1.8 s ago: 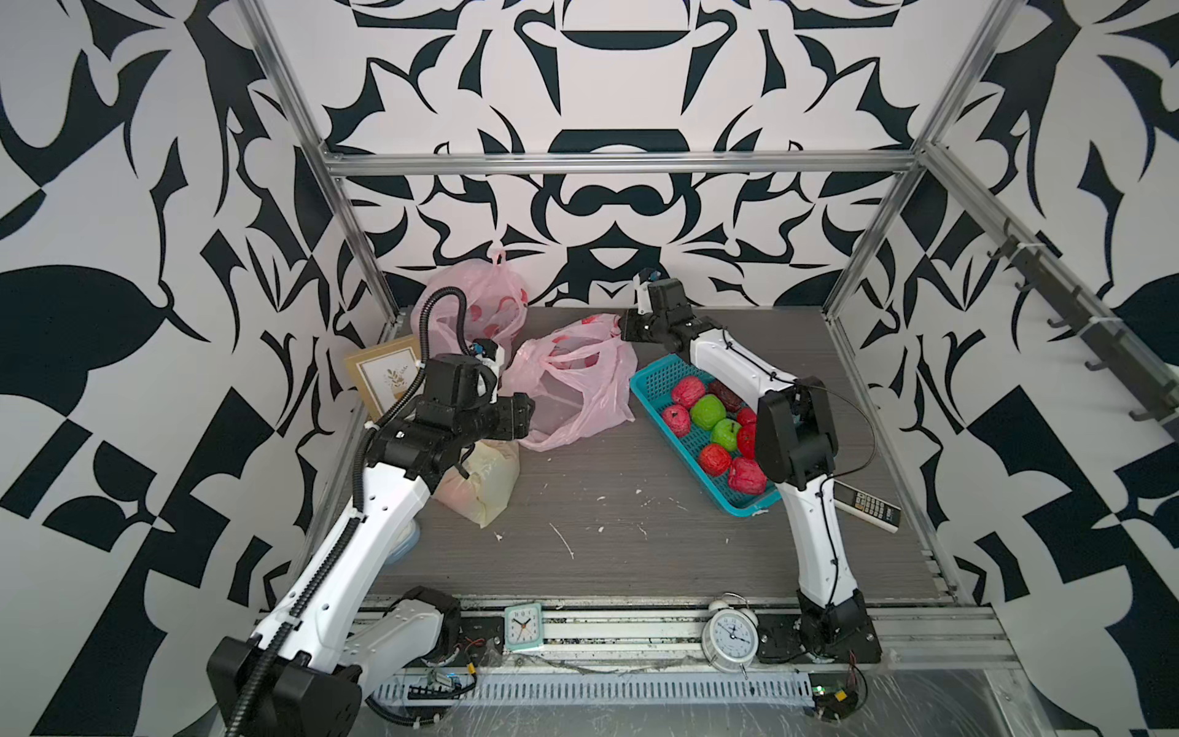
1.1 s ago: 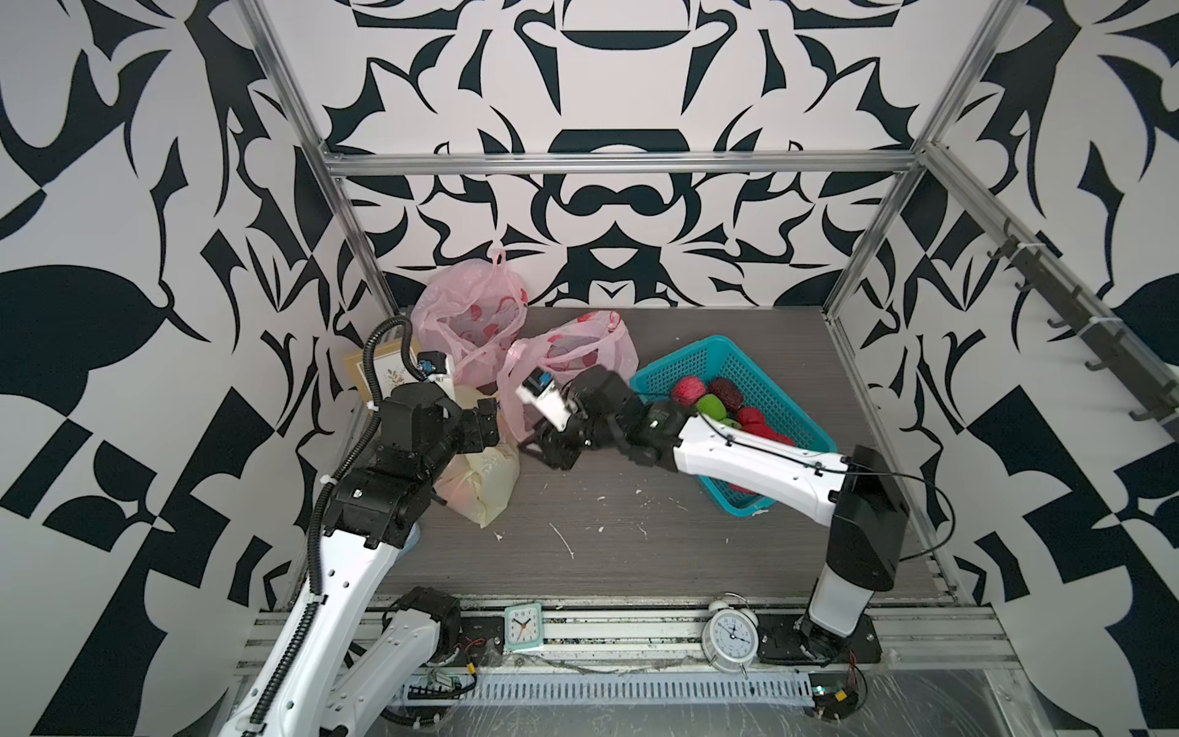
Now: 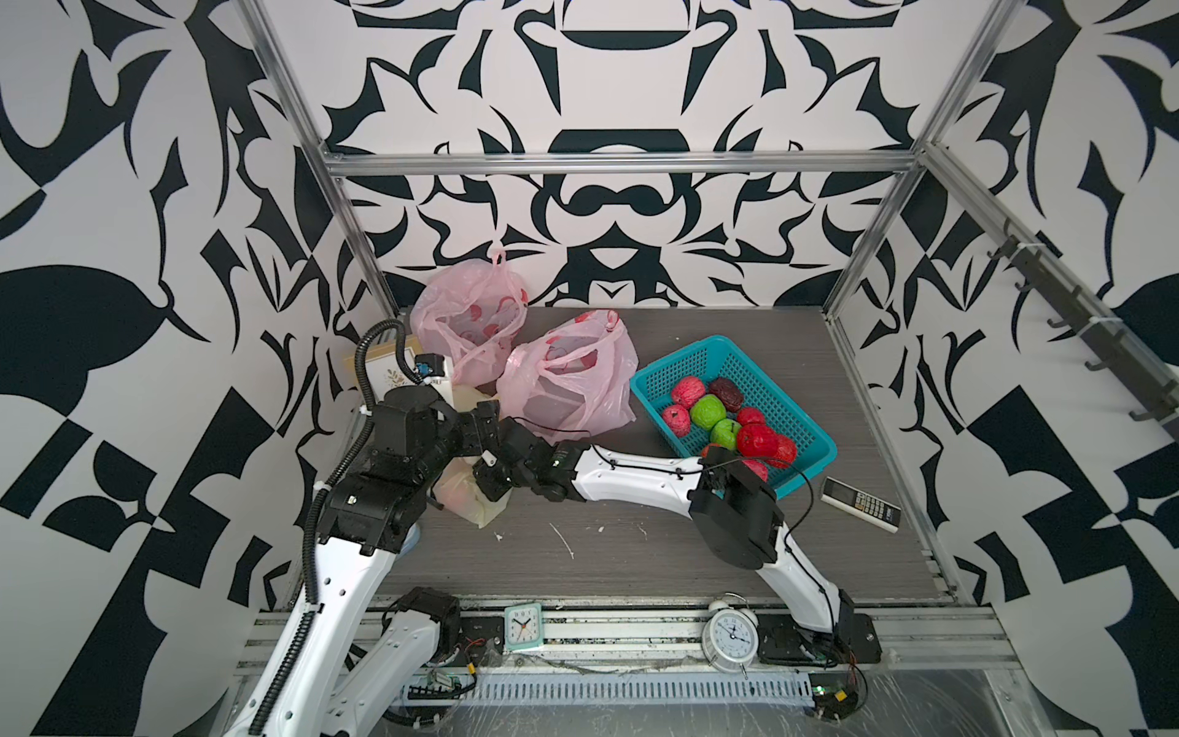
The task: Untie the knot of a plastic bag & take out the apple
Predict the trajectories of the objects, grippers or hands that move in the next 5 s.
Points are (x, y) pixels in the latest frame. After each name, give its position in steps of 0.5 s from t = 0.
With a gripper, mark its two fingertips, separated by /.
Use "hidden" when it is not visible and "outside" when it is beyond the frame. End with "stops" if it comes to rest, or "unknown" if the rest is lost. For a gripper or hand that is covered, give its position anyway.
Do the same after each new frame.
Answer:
pale yellow plastic bag: (470, 474) (521, 518) (595, 501) (598, 497) (601, 489) (602, 483) (602, 482) (601, 481) (602, 479) (595, 466) (582, 447)
pink plastic bag with loose handles: (567, 376) (577, 385) (569, 374) (556, 362) (556, 362) (556, 363) (557, 361) (558, 360) (558, 359) (556, 353) (551, 342)
left gripper: (497, 409)/(497, 440) (505, 415)/(505, 446) (569, 448)/(560, 477) (589, 468)/(578, 491) (569, 461)/(562, 477) (552, 453)/(549, 464) (551, 443)/(548, 454) (550, 433)/(548, 444) (550, 425)/(548, 436) (548, 405)/(546, 416) (545, 380)/(544, 391)
right gripper: (475, 474)/(488, 496) (551, 505)/(564, 521) (628, 472)/(637, 485) (637, 473)/(646, 486) (652, 474)/(659, 488) (658, 475)/(666, 490) (635, 474)/(644, 489) (611, 472)/(621, 489) (599, 474)/(610, 490) (610, 490)/(629, 512) (617, 528)/(651, 549)

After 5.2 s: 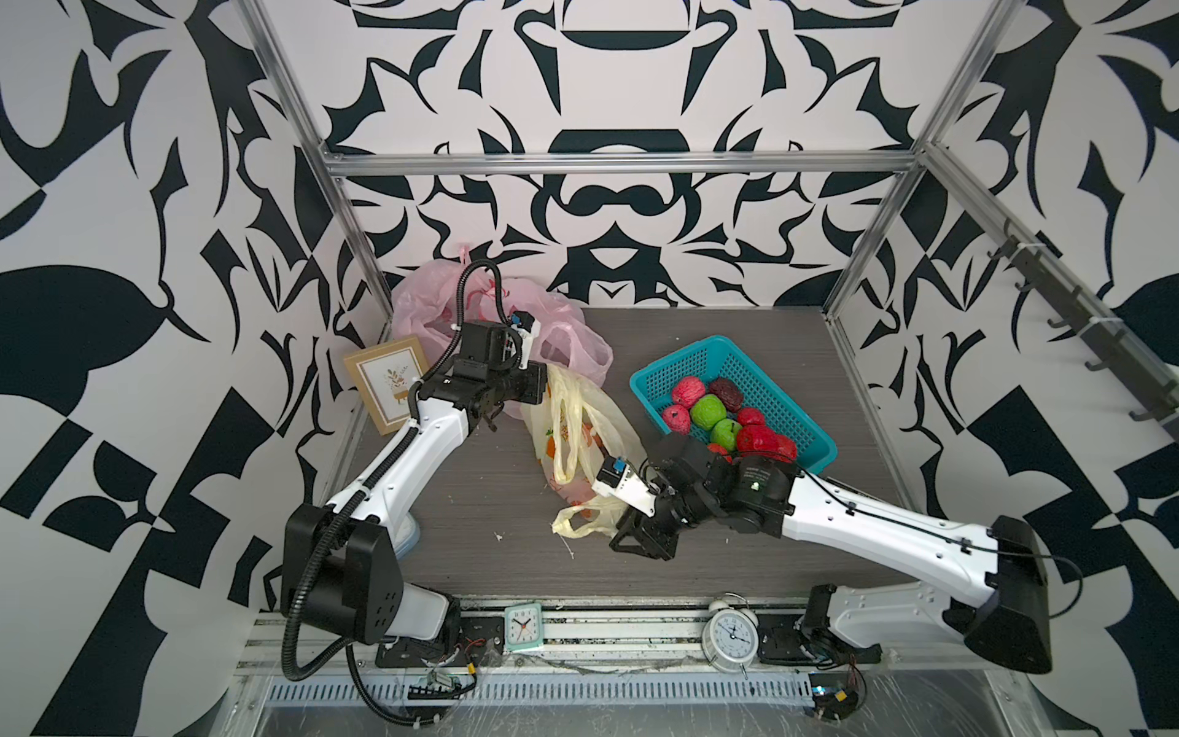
left gripper: (547, 378)/(545, 389) (555, 408)/(548, 430) (575, 438)/(565, 465) (586, 448)/(580, 472) (579, 458)/(576, 474) (550, 476)/(549, 485) (515, 477)/(514, 486) (512, 477)/(512, 486) (519, 441)/(514, 471) (545, 440)/(538, 468) (566, 440)/(555, 466)
right gripper: (612, 544)/(650, 556) (622, 464)/(652, 486) (613, 434)/(637, 456) (598, 442)/(615, 463) (599, 443)/(609, 459) (630, 433)/(636, 445) (678, 421)/(682, 432) (680, 413)/(684, 424) (640, 414)/(668, 441) (608, 432)/(637, 455) (582, 435)/(610, 457)

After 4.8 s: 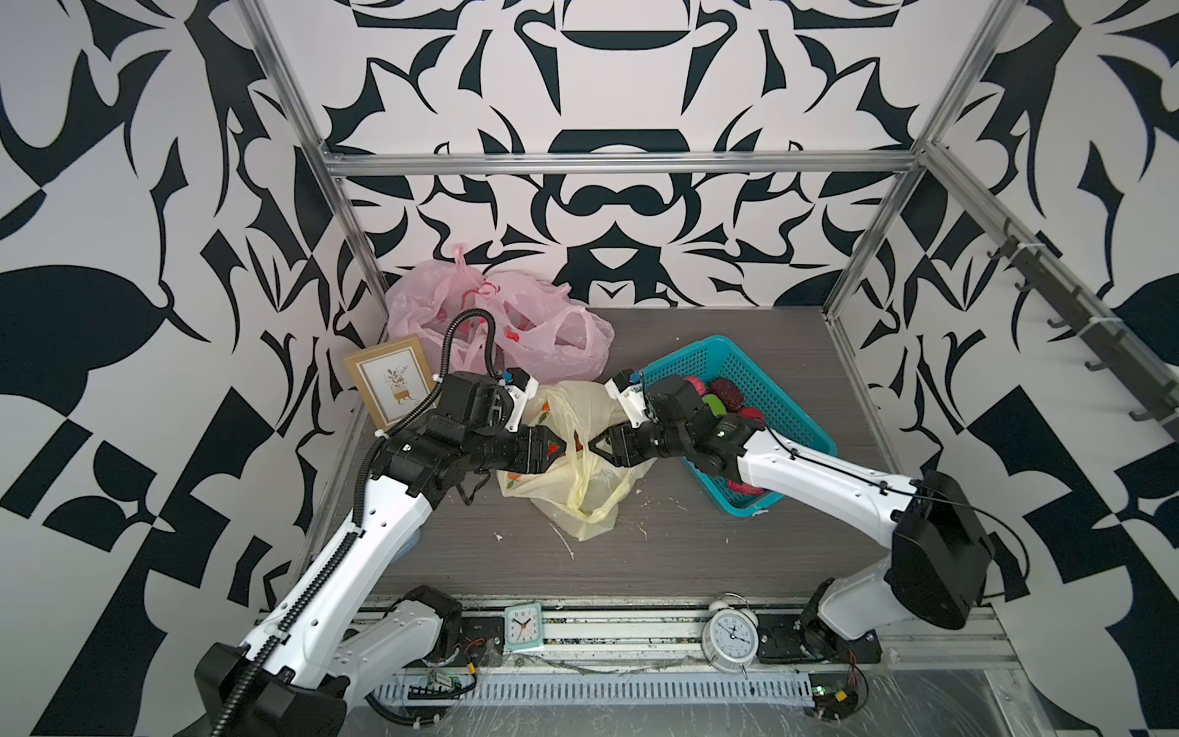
left gripper: (564, 440)/(554, 466) (570, 440)/(558, 466) (567, 434)/(558, 456) (551, 411)/(548, 424) (537, 419)/(537, 429) (518, 426)/(518, 435) (495, 427)/(495, 436) (489, 419)/(486, 437) (520, 408)/(507, 440) (582, 430)/(565, 453) (570, 424)/(566, 447)
right gripper: (588, 444)/(615, 464) (572, 416)/(598, 441) (565, 411)/(592, 437) (550, 458)/(575, 482) (569, 497)/(585, 516) (601, 503)/(612, 519) (637, 492)/(646, 506) (635, 476)/(654, 495) (598, 460)/(622, 486) (592, 452)/(603, 476) (579, 467)/(592, 489)

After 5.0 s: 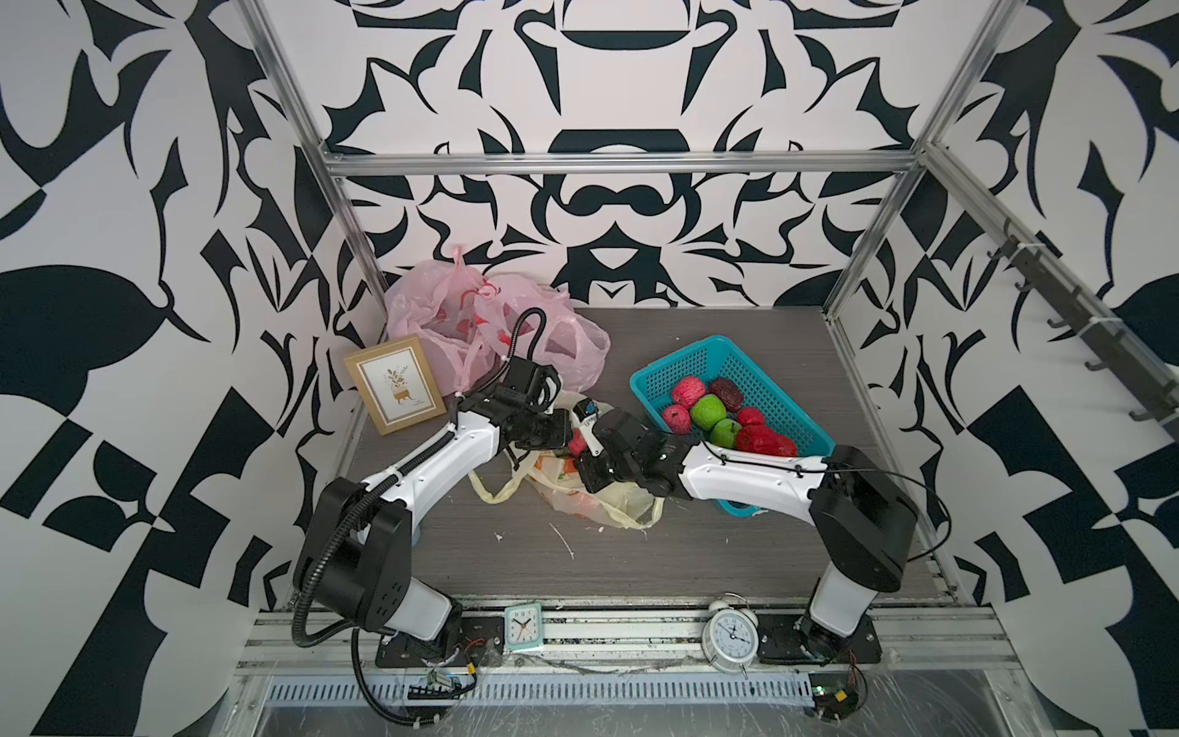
red-orange apple: hidden (556, 483) (572, 477) (578, 474) (578, 472) (578, 470) (579, 471) (580, 472) (580, 469) (592, 431) (704, 377)
left gripper: (569, 424)/(566, 446) (549, 416)/(547, 431) (543, 425)/(543, 437) (547, 432)/(547, 443) (555, 431)/(553, 447) (558, 439)/(554, 458) (558, 445)/(554, 463) (558, 446)/(554, 464) (553, 447)/(550, 466) (545, 438)/(541, 457) (540, 433)/(536, 451)
right gripper: (578, 468)/(591, 490) (556, 507)/(567, 523) (588, 530)/(599, 544) (600, 517)/(612, 531) (588, 485)/(604, 504) (583, 467)/(599, 492) (575, 466)/(589, 492) (564, 468)/(575, 495) (568, 462)/(582, 491) (581, 433)/(607, 457) (689, 376)/(702, 403)

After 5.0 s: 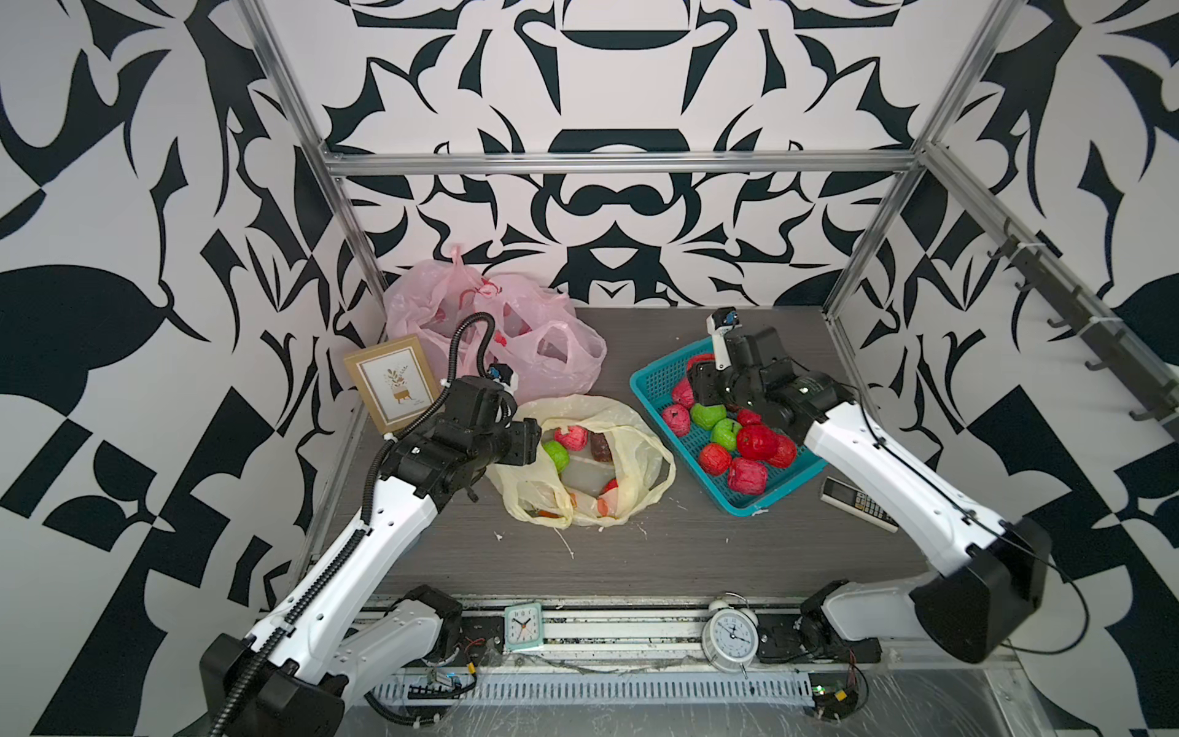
red-orange apple: (704, 374) (702, 413) (698, 428) hidden hidden (689, 431) stops
left gripper: (540, 433)/(536, 451) (540, 433)/(538, 451) (565, 446)/(557, 470) (586, 453)/(576, 481) (594, 461)/(585, 487) (596, 469)/(587, 492) (602, 473)/(592, 495) (606, 477)/(596, 500) (615, 487)/(604, 512) stops
right gripper: (689, 374)/(702, 402) (693, 400)/(704, 426) (689, 399)/(701, 426) (649, 439)/(674, 467) (614, 477)/(639, 506) (611, 479)/(624, 509) stops

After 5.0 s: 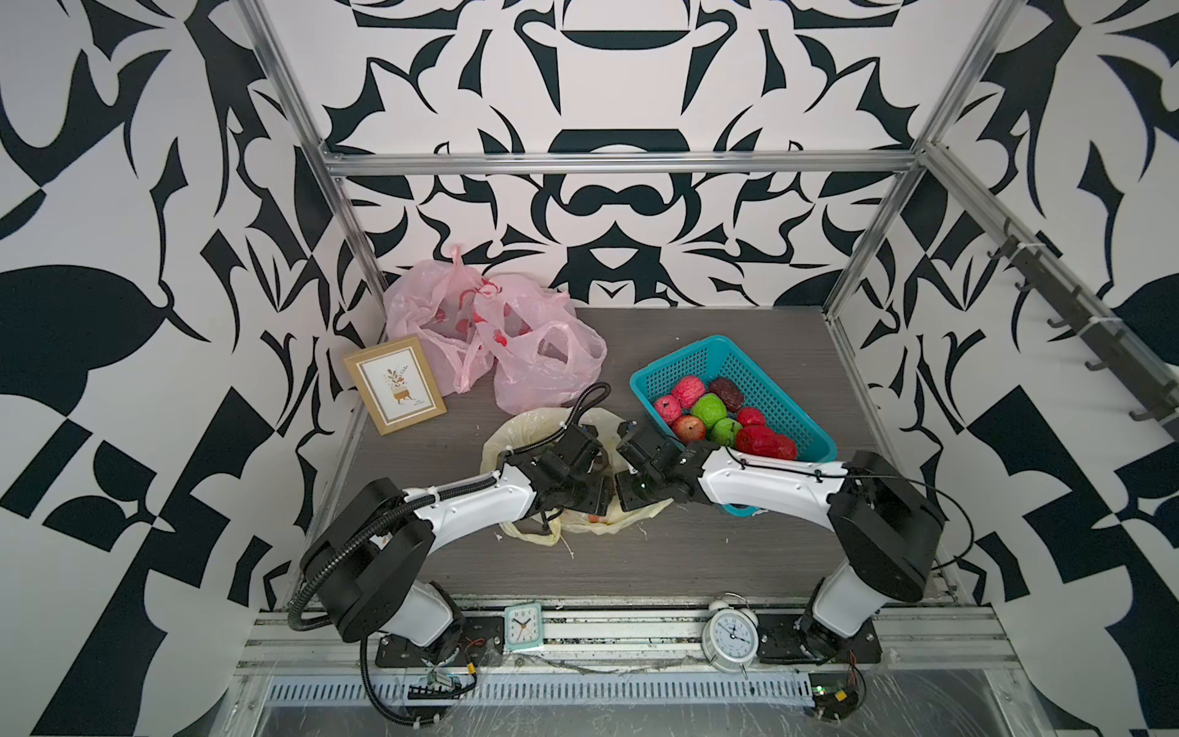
bright red apple: hidden hidden hidden (587, 416) (639, 381) (695, 402) (713, 420) (721, 432) (724, 435) hidden (724, 435)
left gripper: (613, 486)/(604, 514) (607, 464)/(598, 494) (602, 442)/(591, 473) (599, 416)/(587, 450) (649, 377)/(633, 407) (706, 392)/(688, 417) (727, 400)/(706, 427) (738, 400)/(713, 430) (669, 366)/(649, 399) (567, 415)/(559, 452) (529, 429)/(527, 464)
right gripper: (617, 485)/(625, 510) (614, 481)/(626, 506) (612, 478)/(627, 502) (607, 472)/(631, 497) (693, 416)/(710, 457) (738, 409)/(746, 451) (739, 404)/(744, 442) (731, 394)/(737, 430) (699, 395)/(715, 430) (615, 446)/(649, 473) (567, 496)/(595, 514)

